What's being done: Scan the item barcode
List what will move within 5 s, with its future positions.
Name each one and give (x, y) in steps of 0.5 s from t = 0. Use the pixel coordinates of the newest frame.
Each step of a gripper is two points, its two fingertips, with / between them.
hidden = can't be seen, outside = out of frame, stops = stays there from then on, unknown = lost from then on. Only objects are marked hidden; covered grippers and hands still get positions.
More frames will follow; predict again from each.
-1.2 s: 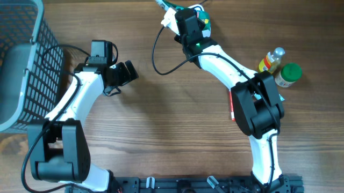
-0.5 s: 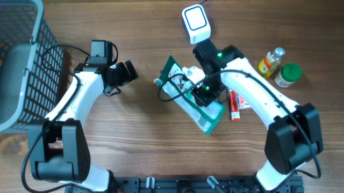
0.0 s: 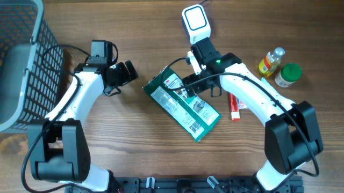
robot's left gripper: (115, 85)/(136, 73) (115, 85)/(136, 73) (115, 85)/(136, 73) (115, 85)/(135, 73) (115, 85)/(136, 73) (115, 85)/(135, 73) (115, 85)/(136, 73) (115, 85)/(136, 73) (109, 75)/(131, 63) (57, 112)/(87, 102) (58, 107)/(86, 102)
robot's right gripper: (188, 88)/(209, 78) (182, 78)/(204, 68) (182, 78)/(204, 67) (245, 63)/(286, 49) (282, 104)/(328, 96) (252, 95)/(279, 95) (245, 99)/(274, 98) stops

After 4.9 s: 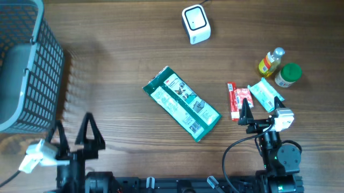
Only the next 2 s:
robot's left gripper: (61, 117)/(88, 110) (68, 95)/(94, 95) (86, 101)/(109, 96) (90, 102)/(118, 101) (90, 102)/(118, 102)

